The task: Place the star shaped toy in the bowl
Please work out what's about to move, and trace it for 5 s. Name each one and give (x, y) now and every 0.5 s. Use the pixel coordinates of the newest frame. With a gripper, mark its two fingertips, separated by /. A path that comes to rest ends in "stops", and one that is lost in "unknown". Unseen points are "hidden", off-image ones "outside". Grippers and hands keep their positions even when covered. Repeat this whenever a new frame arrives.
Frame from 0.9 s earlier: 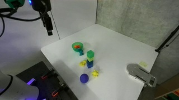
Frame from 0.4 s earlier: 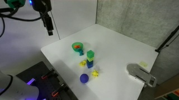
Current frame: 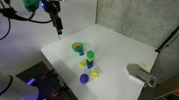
gripper: (60, 35)/(56, 27) (77, 38)/(72, 31) (93, 46)/(88, 39) (99, 60)/(94, 52) (99, 67)/(94, 59) (100, 67)/(95, 60) (98, 71)/(93, 64) (99, 75)/(94, 68) (98, 76)/(94, 71) (97, 74)/(96, 73) (99, 74)/(99, 73)

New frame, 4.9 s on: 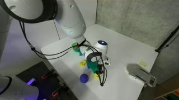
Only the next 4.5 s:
yellow star-shaped toy: (97, 75) (101, 66) (102, 53) (95, 43) (87, 42) (81, 44) (80, 45) stops
gripper: (98, 74)/(97, 73) (102, 67)/(102, 66) (102, 51)/(101, 50) (95, 41)/(95, 40) (84, 40)/(84, 40) (81, 43)/(81, 42) (80, 43)/(80, 42) (81, 42)/(78, 39) (84, 41)/(80, 37) (85, 41)/(81, 36)

